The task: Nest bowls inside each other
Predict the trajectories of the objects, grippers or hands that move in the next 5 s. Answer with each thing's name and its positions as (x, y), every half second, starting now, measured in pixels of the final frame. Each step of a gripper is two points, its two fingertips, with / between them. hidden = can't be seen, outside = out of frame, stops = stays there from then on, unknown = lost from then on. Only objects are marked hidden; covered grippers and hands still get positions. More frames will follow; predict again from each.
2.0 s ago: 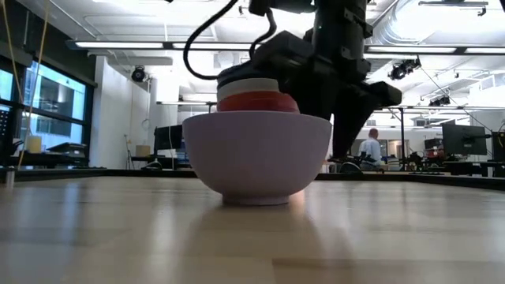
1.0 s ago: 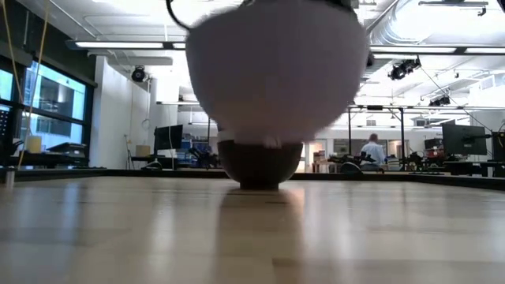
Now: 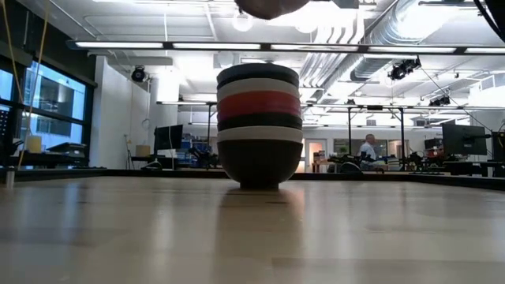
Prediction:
lilac bowl: (272, 0) (281, 23) (274, 31) (265, 33) (259, 47) (260, 68) (261, 67) (263, 65) (263, 74) stops
robot's left gripper: outside outside (197, 12)/(194, 1) outside outside outside outside outside outside stops
robot's right gripper: (289, 3)/(289, 3) (291, 40)/(291, 40) (283, 49)/(283, 49) (274, 50)/(274, 50) (270, 66)/(270, 66) (278, 86)/(278, 86) (279, 85)/(279, 85) (279, 85)/(279, 85) (277, 83)/(279, 86) (275, 58)/(280, 66) (274, 68)/(274, 69)

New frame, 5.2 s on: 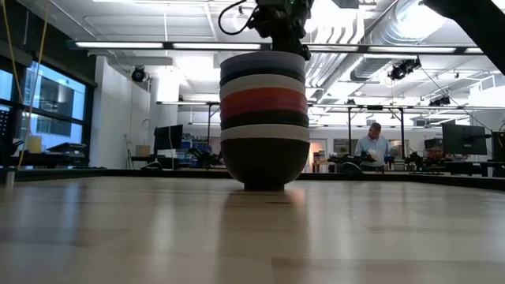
robot's left gripper: outside outside outside outside outside (199, 23)/(204, 13) (221, 36)/(225, 30) outside outside outside outside
robot's right gripper: (273, 69)/(273, 69) (267, 63)/(267, 64) outside outside outside outside outside outside outside outside outside

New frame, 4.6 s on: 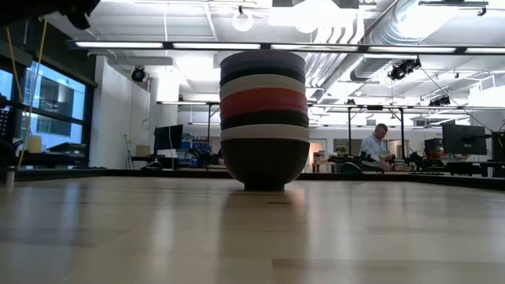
robot's left gripper: outside (120, 3)/outside (131, 28)/(122, 16) (127, 50)/(113, 39) (127, 66)/(112, 57) (112, 51)/(88, 38) (116, 52)/(94, 40) stops
robot's right gripper: outside outside outside outside outside outside outside outside outside outside (385, 47)/(382, 51)

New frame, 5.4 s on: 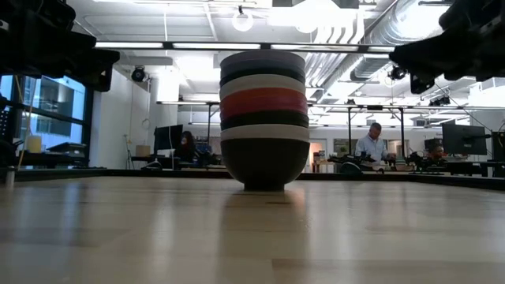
robot's left gripper: (116, 55)/(94, 43) (116, 55)/(94, 42) (116, 55)/(94, 43) (116, 55)/(94, 43) (116, 55)/(94, 43) (121, 60)/(101, 48) stops
robot's right gripper: (393, 52)/(389, 56) (391, 84)/(388, 88) (402, 95)/(398, 98) (407, 105)/(402, 107) (405, 105)/(400, 107) (404, 105)/(399, 107) (404, 43)/(399, 45) (406, 33)/(402, 35) (395, 56)/(393, 57) (394, 68)/(392, 69) (403, 64)/(399, 65)

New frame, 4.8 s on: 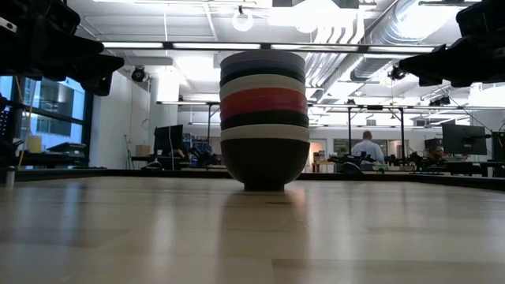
robot's right gripper: (403, 64)/(399, 65) (403, 64)/(399, 66) (403, 64)/(399, 66) (403, 64)/(399, 66) (409, 62)/(403, 65) (409, 62)/(403, 65) (417, 59)/(411, 62) stops

